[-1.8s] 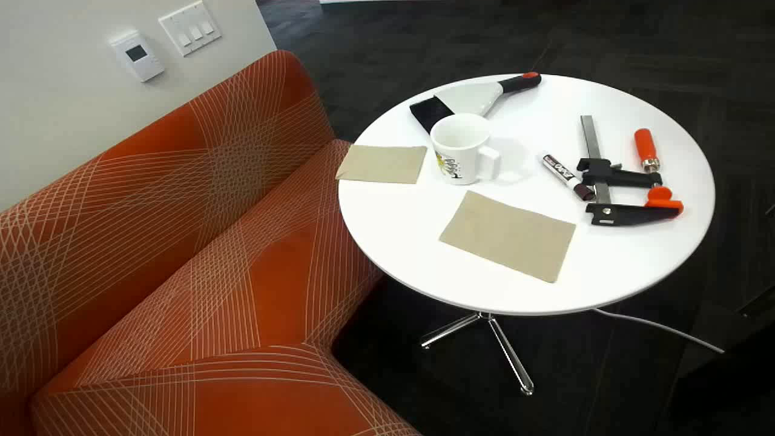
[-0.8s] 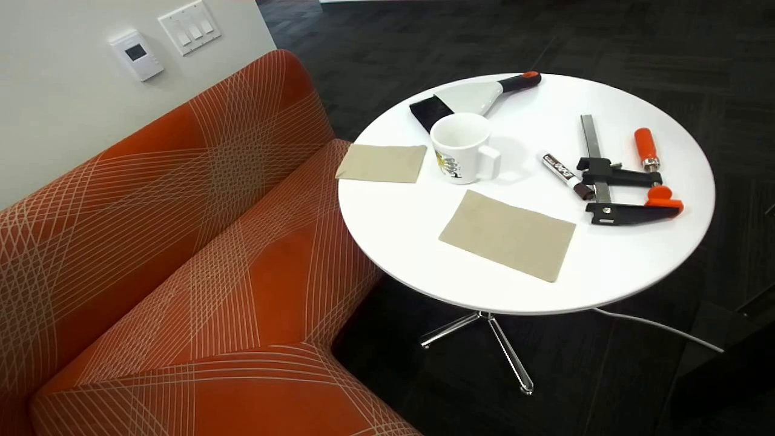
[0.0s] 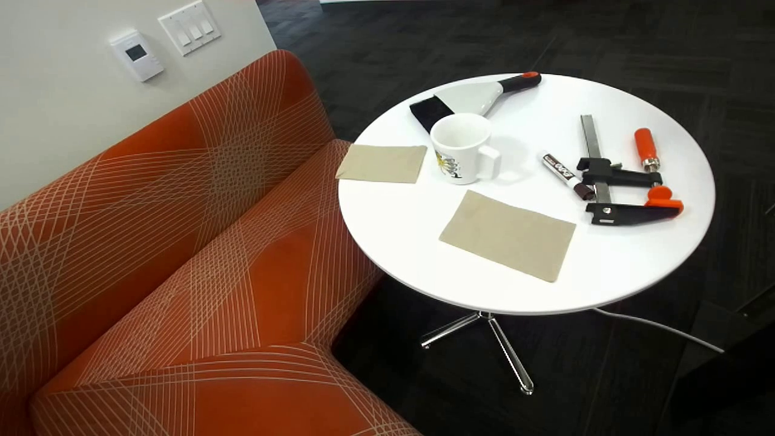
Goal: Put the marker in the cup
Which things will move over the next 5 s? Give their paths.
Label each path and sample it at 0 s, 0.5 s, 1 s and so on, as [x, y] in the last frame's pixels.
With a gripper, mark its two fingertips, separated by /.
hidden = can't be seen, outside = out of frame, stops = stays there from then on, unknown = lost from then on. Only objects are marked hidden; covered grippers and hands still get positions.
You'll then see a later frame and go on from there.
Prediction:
gripper: outside outside outside outside outside/[653, 18] [649, 74]/[592, 97] [603, 108]/[551, 128] [578, 126]/[528, 146] [573, 137]/[525, 156] [572, 143]/[524, 161] [568, 153]/[528, 168]

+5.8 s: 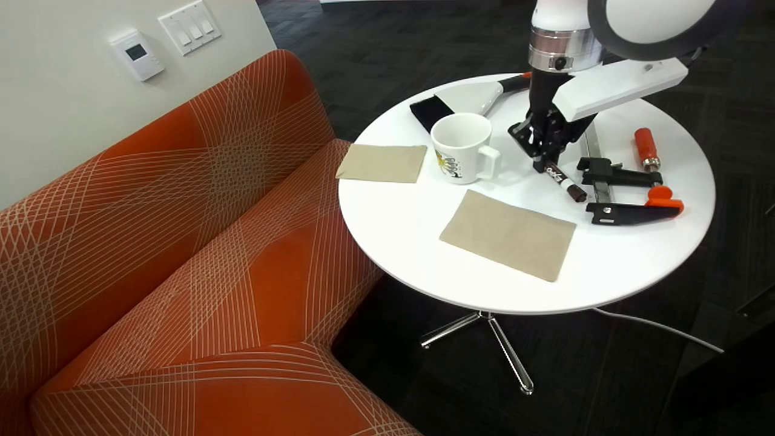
Expo marker: [562, 179] [569, 142] [603, 54] hidden hidden hidden hidden [527, 5] [511, 8] [461, 24] [443, 51]
gripper: [551, 165]/[541, 168] [555, 132]/[544, 136] [576, 48]/[567, 54] outside outside outside [507, 2]/[506, 5] [494, 3]/[496, 4] [478, 4]/[480, 6] [432, 13]/[435, 15] [428, 46]/[433, 50]

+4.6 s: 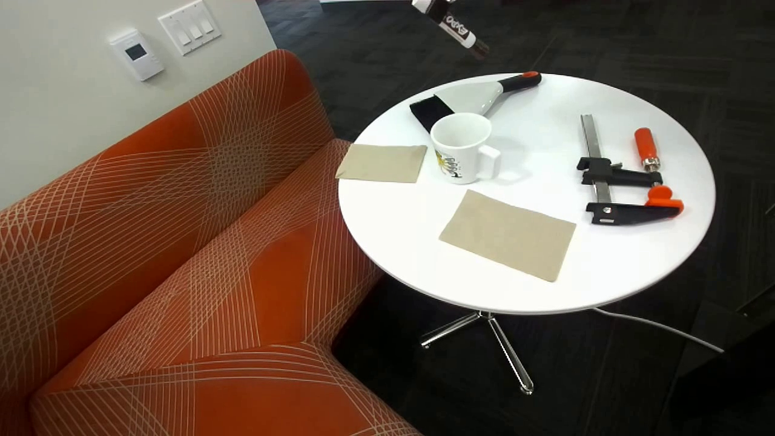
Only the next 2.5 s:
Expo marker: [452, 27] [442, 55] [443, 61] [449, 74] [452, 95] [454, 130]
gripper: [431, 20]/[435, 23] [428, 48]/[433, 52] [429, 54]/[434, 59] [436, 67]/[441, 72] [440, 88]/[446, 91] [438, 108]/[449, 116]

